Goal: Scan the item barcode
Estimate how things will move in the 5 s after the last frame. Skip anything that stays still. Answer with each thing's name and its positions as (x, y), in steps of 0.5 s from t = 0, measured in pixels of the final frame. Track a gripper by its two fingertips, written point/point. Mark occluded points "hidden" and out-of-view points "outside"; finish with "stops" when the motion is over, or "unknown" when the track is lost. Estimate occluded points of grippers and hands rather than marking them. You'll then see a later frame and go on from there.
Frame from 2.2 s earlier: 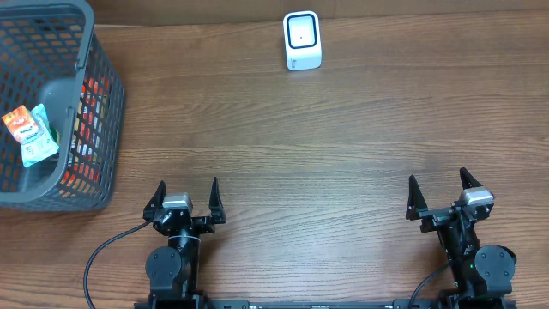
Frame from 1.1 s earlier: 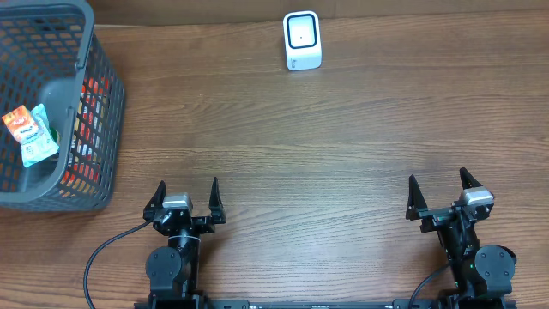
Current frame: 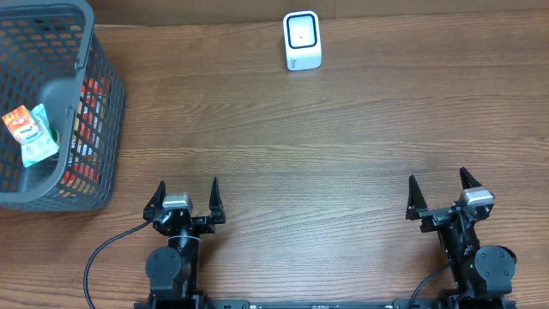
robot's left gripper: (163, 186)/(208, 182) (163, 186)/(208, 182) (163, 186)/(208, 182) (163, 186)/(208, 182) (163, 186)/(208, 182) (163, 186)/(208, 182) (163, 186)/(208, 182) (163, 186)/(208, 182) (168, 185)/(212, 182) (173, 188)/(217, 186) (144, 182)/(196, 178)

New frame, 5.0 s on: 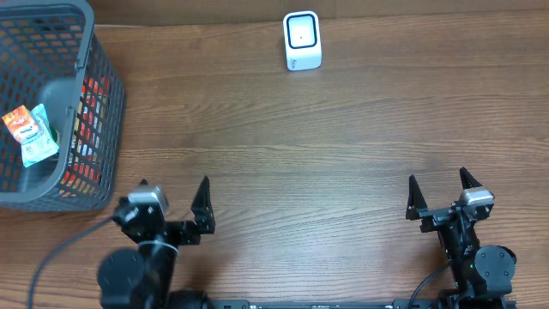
robot's left gripper: (144, 182)/(196, 178) (145, 156)/(197, 147) (200, 161)/(200, 161) (61, 79)/(102, 55) outside/(7, 93) outside/(20, 118) (4, 147)/(43, 124) (7, 146)/(47, 124) (20, 152)/(57, 131) (29, 152)/(56, 137) (33, 150)/(54, 139)

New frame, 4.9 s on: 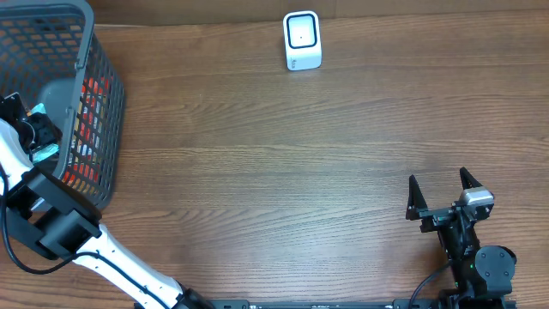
teal wipes packet: (37, 135) (37, 135) (2, 110) hidden (24, 67) (102, 115) (144, 128) (198, 134) (278, 146) (328, 156) (333, 160)
small orange tissue pack: (26, 124) (26, 124) hidden hidden hidden (82, 112) (126, 123) (183, 127) (261, 136) hidden hidden
jar with green lid: hidden hidden (5, 110) hidden (59, 64) (133, 111) (174, 129) (221, 140) (278, 155) hidden (330, 173)
robot's left gripper: (33, 150)/(54, 139) (32, 149)/(52, 138) outside outside (25, 88)/(58, 74) (103, 118)/(133, 109) (139, 131)/(169, 126) (191, 133)/(219, 132) (271, 150)/(297, 152) (309, 165)/(333, 166) (317, 166)/(339, 166)

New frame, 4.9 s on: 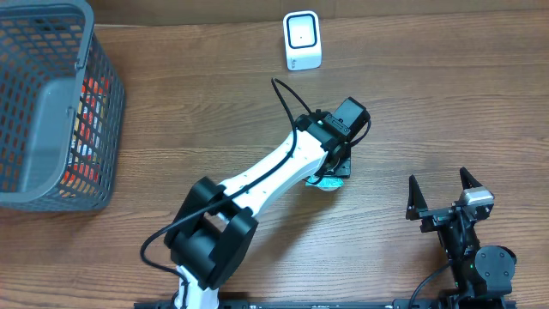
teal wipes packet: (333, 160) (333, 160) (333, 163) (333, 166) (333, 169) (327, 164) (311, 159) (277, 161) (278, 162) (276, 163) (274, 163)
robot's left gripper: (316, 167)/(338, 167) (318, 166)/(340, 166) (310, 169)/(349, 169) (312, 153)/(353, 155) (313, 154)/(342, 156) (320, 153)/(336, 155) (296, 142)/(313, 144) (271, 155)/(288, 157) (270, 165)/(285, 166) (268, 171)/(296, 174) (266, 146)/(271, 146)

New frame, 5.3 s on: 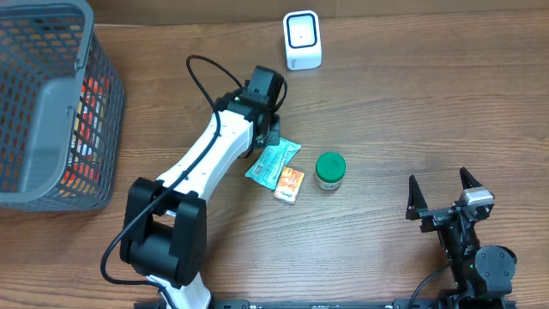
teal wipes packet: (273, 163) (275, 164) (285, 174) (291, 179) stops
small orange tissue pack: (289, 185) (292, 186) (305, 196) (312, 203) stops
robot's left gripper: (257, 136)/(257, 136) (255, 153)/(257, 153) (266, 169)/(269, 169) (268, 183)/(270, 183) (253, 145)/(256, 145) (63, 75)/(115, 50) (3, 122)/(55, 99) (1, 123)/(49, 99) (20, 142)/(61, 124) (52, 133)/(89, 126) (56, 132)/(93, 128)

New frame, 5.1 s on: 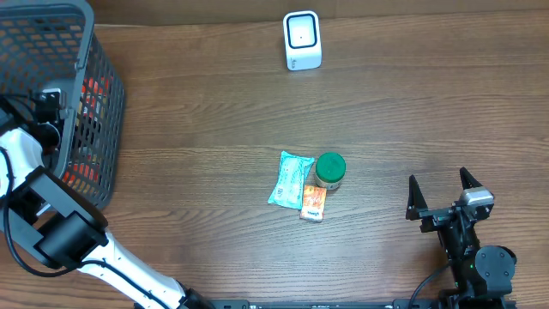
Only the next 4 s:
small orange tissue pack: (313, 203) (313, 203) (313, 203) (313, 203) (313, 203) (313, 203) (313, 203) (313, 203) (325, 207)
long red spaghetti package: (83, 136) (81, 134) (79, 133) (34, 110) (50, 97) (142, 116) (189, 150) (237, 184) (256, 196)
robot's left gripper: (59, 134)/(96, 130) (77, 137)/(103, 135) (80, 135)/(92, 134) (18, 93)/(23, 92) outside (148, 116)/(152, 115) (204, 173)/(208, 172) (240, 183)/(243, 183) (246, 189)/(266, 188)

